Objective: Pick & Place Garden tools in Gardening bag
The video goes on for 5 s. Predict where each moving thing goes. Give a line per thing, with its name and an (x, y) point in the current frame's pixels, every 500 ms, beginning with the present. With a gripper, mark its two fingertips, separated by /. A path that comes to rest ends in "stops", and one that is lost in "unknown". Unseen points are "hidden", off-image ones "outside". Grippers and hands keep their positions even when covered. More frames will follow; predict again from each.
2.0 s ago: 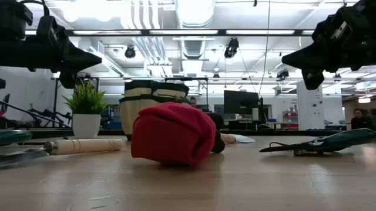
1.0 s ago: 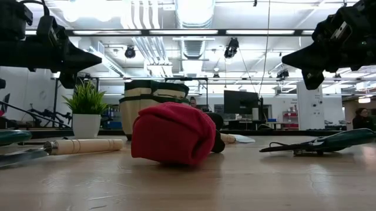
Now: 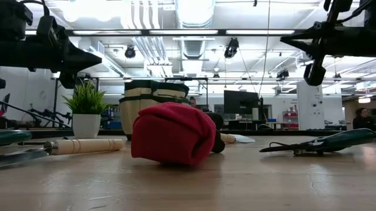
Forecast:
red and black gloves: (176, 134) (176, 134) (176, 134) (176, 134) (176, 134) (176, 139) (177, 137) (171, 107) (159, 69) (156, 50) (161, 59)
robot's right gripper: (280, 39)/(280, 40) outside (232, 7)/(232, 7) outside/(178, 13) (190, 72)/(180, 86) (197, 133)/(186, 137) (193, 143)/(193, 143) (177, 98)/(177, 98) (164, 59)/(164, 59) (153, 39)/(153, 39) (163, 52)/(163, 52)

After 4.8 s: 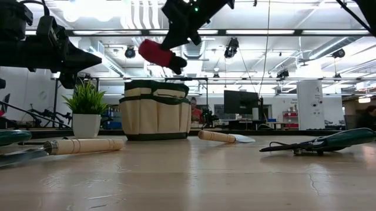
red and black gloves: (162, 56) (160, 64) (157, 70) hidden hidden hidden hidden hidden hidden hidden hidden
green-handled pruning shears: (323, 143) (323, 143) (323, 143) (323, 143) (323, 143) (323, 143) (323, 143) (323, 143) (323, 143) (315, 142) (300, 140)
robot's right gripper: (161, 50)/(161, 50) (159, 58)/(159, 58) (156, 64)/(156, 64) (156, 65)/(161, 67) (165, 43)/(169, 50) (210, 51)/(210, 59) (260, 93)/(257, 99) (284, 136)/(280, 137) (288, 154)/(286, 154) (281, 157)/(280, 157) (259, 138)/(259, 138)

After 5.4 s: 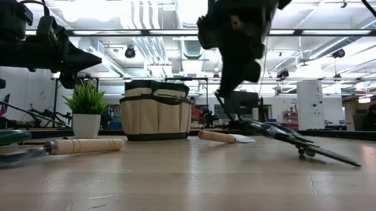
green-handled pruning shears: (289, 139) (218, 115) (172, 108) (166, 124) (160, 137) (160, 137) (160, 137) (160, 137) (160, 137) (163, 137) (134, 128)
robot's right gripper: (224, 96)/(224, 96) (181, 36)/(181, 36) outside outside (156, 5)/(156, 6) (146, 65)/(156, 78) (144, 125)/(157, 130) (141, 130)/(155, 135) (147, 137)/(154, 139) (149, 132)/(149, 132) (140, 79)/(140, 79)

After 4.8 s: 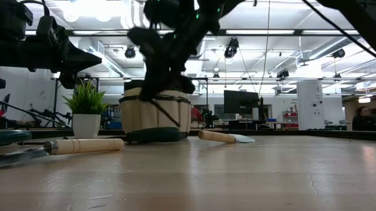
green-handled pruning shears: (150, 135) (109, 116) (149, 84) (131, 71) (147, 67) (121, 59) (135, 64) (132, 60) (131, 60) (132, 62) (141, 61)
robot's right gripper: (142, 99)/(143, 99) (132, 41)/(132, 41) (131, 5)/(131, 5) outside outside outside outside (134, 1)/(134, 1) outside (139, 1)/(139, 1) outside

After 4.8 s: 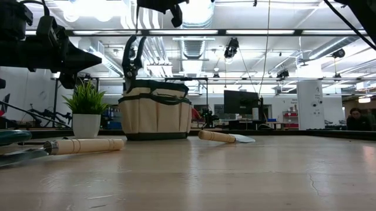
green-handled pruning shears: (133, 63) (153, 57) (173, 52) (186, 60) (187, 69) (179, 74) (180, 78) (182, 87) (184, 98) stops
robot's right gripper: (138, 1)/(138, 2) outside outside (184, 8)/(185, 8) (186, 18)/(186, 18) (174, 15)/(174, 15) (178, 21)/(178, 21) (184, 25)/(184, 25) (183, 23)/(183, 23) (181, 21)/(181, 21) (179, 24)/(179, 24)

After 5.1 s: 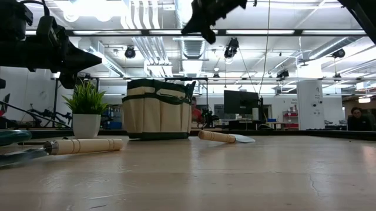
robot's left gripper: (101, 63)/(101, 63) (101, 63)/(101, 63) (101, 63)/(101, 63) (101, 63)/(101, 63) (101, 63)/(101, 63) (101, 63)/(101, 63) (101, 63)/(101, 63) (101, 63)/(101, 63) (101, 63)/(101, 63) (102, 50)/(102, 50) (107, 40)/(106, 32)
robot's right gripper: (181, 32)/(181, 32) (191, 63)/(191, 63) (198, 85)/(199, 85) (193, 83)/(193, 83) (190, 83)/(190, 83) (194, 82)/(194, 82) (189, 87)/(189, 87) (175, 46)/(175, 46) (169, 22)/(169, 22) outside outside

